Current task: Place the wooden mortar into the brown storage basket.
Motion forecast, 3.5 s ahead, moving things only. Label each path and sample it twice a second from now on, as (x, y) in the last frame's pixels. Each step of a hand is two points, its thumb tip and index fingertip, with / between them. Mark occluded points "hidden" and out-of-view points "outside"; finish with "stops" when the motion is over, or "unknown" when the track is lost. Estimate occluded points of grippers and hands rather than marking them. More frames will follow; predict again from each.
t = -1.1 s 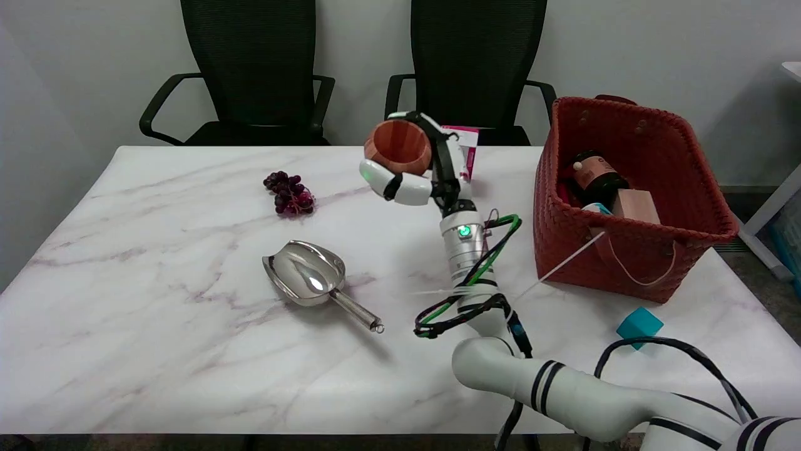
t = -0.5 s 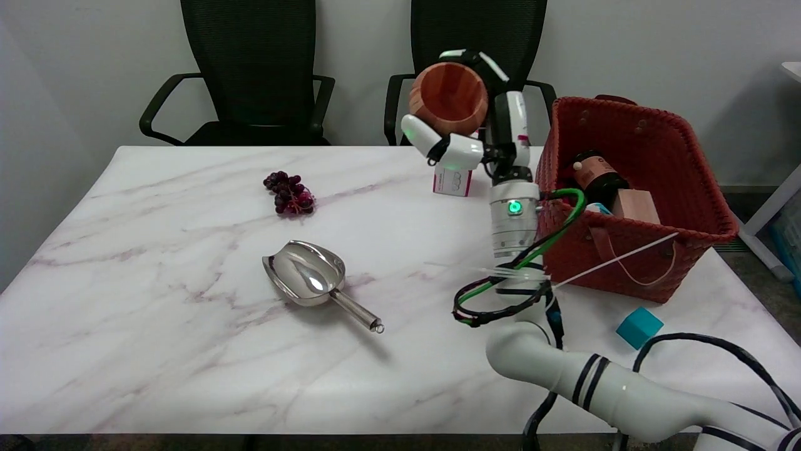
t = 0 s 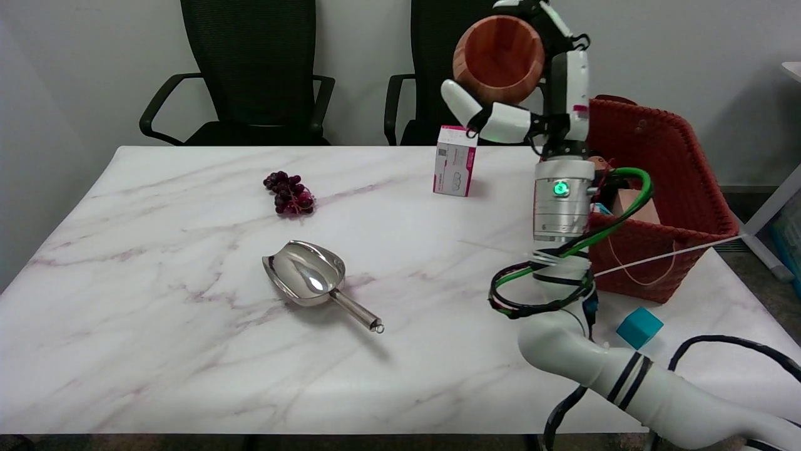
wooden mortar: (498, 60) (540, 68) (582, 77) (612, 90) (623, 110) (634, 135) (644, 160) (655, 184)
robot hand: (446, 85)/(494, 6) (486, 90)/(540, 17) (526, 96)/(585, 28) (558, 106)/(617, 47) (577, 124)/(628, 76) (578, 137)/(645, 74) (579, 151)/(662, 72) (579, 164)/(680, 70)

